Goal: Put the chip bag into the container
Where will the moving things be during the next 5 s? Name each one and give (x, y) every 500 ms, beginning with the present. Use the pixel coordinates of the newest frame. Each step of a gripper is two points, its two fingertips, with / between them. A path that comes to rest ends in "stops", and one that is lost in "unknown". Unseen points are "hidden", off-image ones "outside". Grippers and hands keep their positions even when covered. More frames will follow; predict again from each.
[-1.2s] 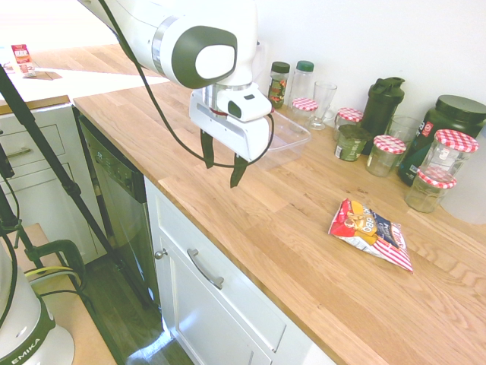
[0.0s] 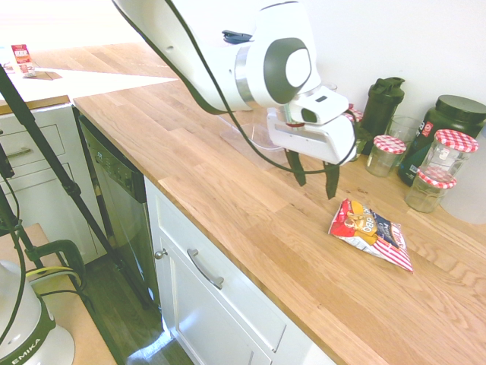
potato chip bag: (370, 233) (370, 233) (369, 233) (367, 231) (361, 222) (354, 213) (339, 177) (306, 122) (265, 98) (244, 104) (241, 112)
gripper: (332, 193)/(305, 182) (369, 197)/(340, 189) (367, 205)/(342, 200) (364, 213)/(350, 210) (359, 211)/(353, 210) (354, 195)/(354, 195) (346, 152)/(346, 152) (314, 90)/(314, 90) (260, 68)/(260, 68) (251, 83)/(251, 83) (252, 92)/(251, 92)

